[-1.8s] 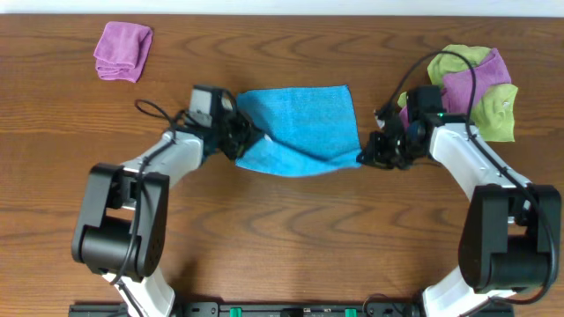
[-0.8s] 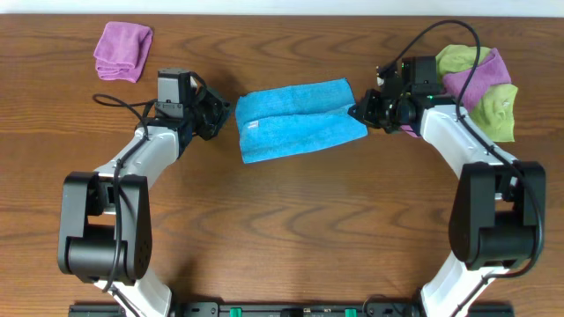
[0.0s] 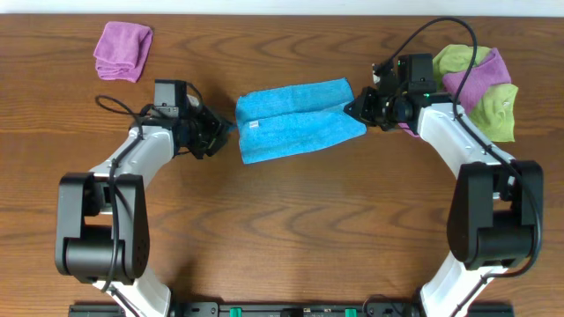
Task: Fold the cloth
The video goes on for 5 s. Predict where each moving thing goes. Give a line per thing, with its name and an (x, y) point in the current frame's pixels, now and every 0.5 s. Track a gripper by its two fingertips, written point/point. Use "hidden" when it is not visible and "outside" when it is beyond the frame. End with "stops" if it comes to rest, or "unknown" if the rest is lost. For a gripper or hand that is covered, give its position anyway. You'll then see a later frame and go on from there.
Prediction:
blue cloth: (299, 120) (299, 120) (299, 120) (299, 120) (299, 119) (299, 119) (299, 119) (299, 119) (297, 109) (294, 101) (294, 103)
robot's left gripper: (228, 138)/(236, 126) (230, 150)/(242, 136) (240, 148)/(252, 136) (241, 155)/(253, 142) (242, 142)/(254, 128) (241, 138)/(252, 127) (243, 127)/(253, 117) (249, 125)/(249, 125) (235, 94)/(235, 93) (234, 78)/(235, 78) (239, 95)/(239, 95)
robot's right gripper: (346, 109)/(346, 109) (346, 106)/(346, 106) (345, 106)/(345, 106) (345, 106)/(345, 106) (345, 106)/(345, 106) (345, 106)/(345, 106) (345, 106)/(345, 106) (345, 106)/(345, 106) (344, 90)/(344, 90) (340, 72)/(340, 72) (338, 85)/(338, 85)

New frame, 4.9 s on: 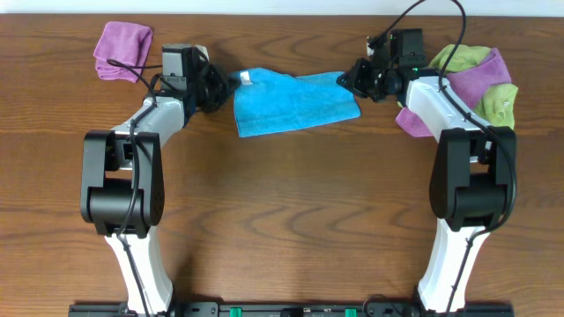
robot's left gripper: (238, 83)/(239, 83) (232, 101)/(232, 101) (233, 110)/(234, 110) (243, 109)/(244, 108) (236, 114)/(243, 112) (228, 118)/(241, 114) (215, 102)/(228, 95) (221, 118)/(234, 108) (232, 126)/(244, 117) (241, 108)/(241, 108) (241, 96)/(242, 95)
robot's right gripper: (338, 80)/(338, 80) (341, 94)/(341, 94) (342, 98)/(342, 98) (347, 99)/(347, 99) (348, 101)/(348, 101) (348, 103)/(348, 103) (348, 103)/(348, 103) (348, 103)/(348, 103) (348, 103)/(348, 103) (348, 102)/(348, 102) (348, 96)/(348, 96)

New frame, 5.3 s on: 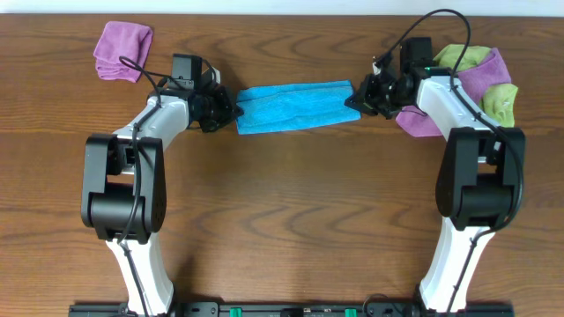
blue cloth: (297, 107) (297, 103) (295, 96) (296, 101) (296, 101) (296, 101) (294, 112) (293, 122) (288, 130) stops
robot's left gripper: (241, 112)/(242, 112) (240, 87)/(240, 87) (240, 77)/(240, 77) (231, 95)/(250, 83) (238, 87)/(248, 84) (248, 90)/(248, 90) (247, 100)/(248, 100) (243, 120)/(243, 120) (236, 131)/(236, 131) stops
robot's right gripper: (347, 102)/(347, 102) (348, 94)/(348, 94) (350, 81)/(350, 81) (344, 94)/(355, 102) (367, 80)/(367, 80) (356, 85)/(356, 85) (349, 96)/(349, 96) (342, 119)/(342, 119) (335, 136)/(335, 136) (357, 103)/(380, 104) (373, 137)/(387, 146)

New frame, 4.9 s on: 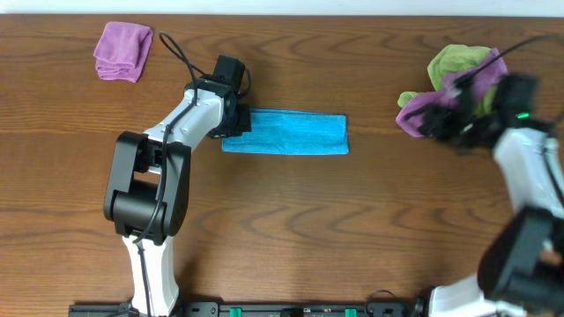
blue cloth: (285, 132) (285, 132) (285, 132) (289, 132) (304, 126) (310, 124) (306, 123) stops
robot's left gripper: (234, 131)/(235, 131) (234, 131)/(235, 131) (234, 131)/(235, 131) (235, 130)/(236, 130) (212, 63)/(213, 63) (179, 86)/(180, 85) (179, 92)/(180, 92) (174, 90)/(175, 90) (174, 103)/(176, 102) (234, 118)/(251, 106) (255, 128)/(277, 111)
robot's right gripper: (394, 125)/(408, 133) (344, 129)/(357, 138) (333, 126)/(343, 135) (333, 134)/(333, 134) (358, 104)/(358, 104) (321, 118)/(321, 118) (294, 117)/(294, 117) (248, 132)/(269, 128) (310, 85)/(310, 85) (341, 104)/(341, 104) (342, 120)/(342, 120)

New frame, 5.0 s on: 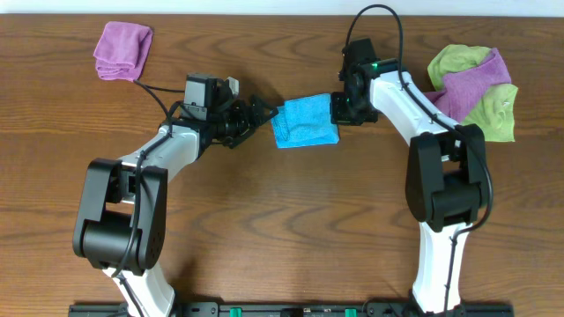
blue cloth: (305, 122) (301, 122) (287, 122) (264, 93) (157, 18) (107, 25) (112, 32) (109, 30) (113, 34) (116, 38) (119, 42)
robot's left gripper: (255, 128)/(277, 111) (262, 135)/(284, 119) (268, 134)/(281, 124) (257, 91)/(257, 91) (96, 27)/(96, 26) (97, 28)/(97, 28) (103, 34)/(103, 34) (101, 29)/(101, 29) (106, 29)/(106, 28) (117, 62)/(109, 28) (97, 82)/(100, 45)
robot's right gripper: (342, 120)/(342, 120) (333, 120)/(333, 120) (312, 122)/(312, 122) (335, 117)/(335, 117) (352, 95)/(352, 95) (348, 103)/(348, 103) (346, 103)/(346, 103) (342, 104)/(342, 104) (339, 105)/(339, 105) (339, 104)/(339, 104) (326, 104)/(354, 108)

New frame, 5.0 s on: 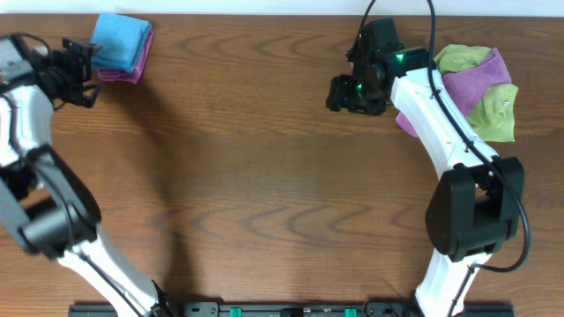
robot's left gripper: (97, 82)/(100, 45) (79, 101)/(118, 74) (123, 194)/(175, 186) (126, 197)/(175, 185) (118, 199)/(169, 187) (140, 199)/(184, 194) (147, 202)/(190, 199) stops
robot's right gripper: (326, 104)/(354, 108) (380, 104)/(432, 104) (425, 190)/(484, 191) (420, 196)/(477, 196) (420, 196)/(477, 196) (420, 196)/(478, 197) (420, 196)/(478, 197) (420, 196)/(478, 197) (420, 196)/(478, 197) (423, 196)/(478, 202) (397, 215)/(442, 219)

